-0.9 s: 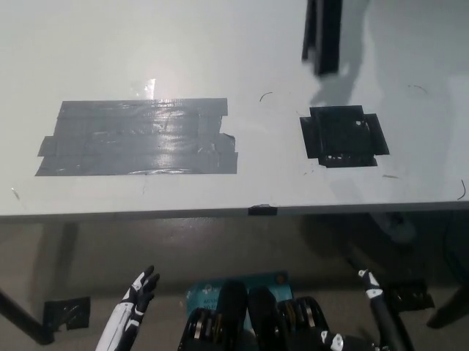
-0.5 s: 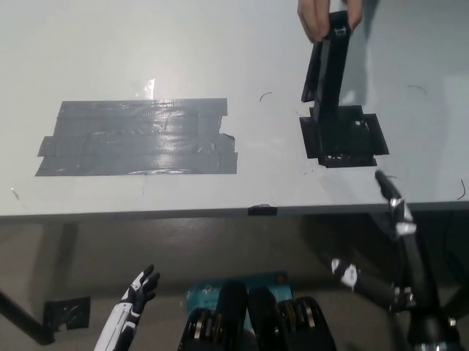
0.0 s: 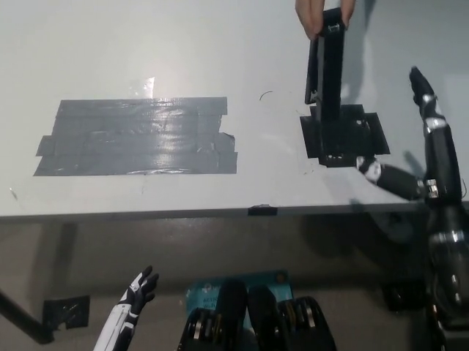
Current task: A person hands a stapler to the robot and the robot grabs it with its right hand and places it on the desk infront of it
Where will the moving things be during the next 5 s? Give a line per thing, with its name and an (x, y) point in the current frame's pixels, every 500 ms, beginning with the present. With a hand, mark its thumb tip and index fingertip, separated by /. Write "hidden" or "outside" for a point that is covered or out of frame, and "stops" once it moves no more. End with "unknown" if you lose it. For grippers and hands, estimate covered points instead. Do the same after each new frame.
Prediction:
black stapler: (327, 66) (338, 55) (339, 51) (351, 55) (358, 57) (358, 30) (301, 68) (244, 135) (277, 137) (287, 148) (290, 152)
left robot hand: (135, 288)/(151, 267) (135, 289)/(151, 267) (133, 288)/(150, 267) (131, 287)/(148, 265) (131, 285)/(147, 263) (129, 285)/(146, 263) (128, 283)/(145, 260) (128, 275)/(145, 252) (128, 271)/(145, 249) (128, 271)/(145, 248) (128, 263)/(146, 240)
right robot hand: (347, 159)/(414, 67) (314, 107)/(370, 20) (295, 85)/(348, 9) (318, 75)/(364, 34) (327, 71)/(372, 47) (325, 42)/(378, 16) (285, 84)/(310, 34) (251, 147)/(232, 89) (288, 147)/(270, 91) (307, 152)/(285, 117) (318, 140)/(293, 108)
human hand: (345, 27)/(317, 34) (350, 12)/(321, 25) (352, 4)/(320, 19) (365, 12)/(340, 26) (377, 14)/(355, 27) outside outside outside outside outside outside

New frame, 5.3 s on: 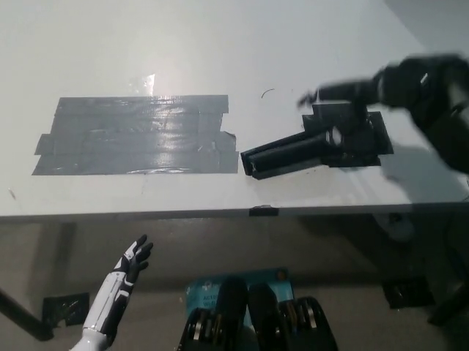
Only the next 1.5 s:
black stapler: (291, 154) (298, 170) stops
left robot hand: (128, 258)/(146, 235) (126, 255)/(144, 232) (128, 253)/(146, 229) (129, 269)/(146, 245)
right robot hand: (325, 132)/(298, 103) (336, 42)/(403, 0) (363, 64)/(403, 0) (352, 237)/(376, 140)

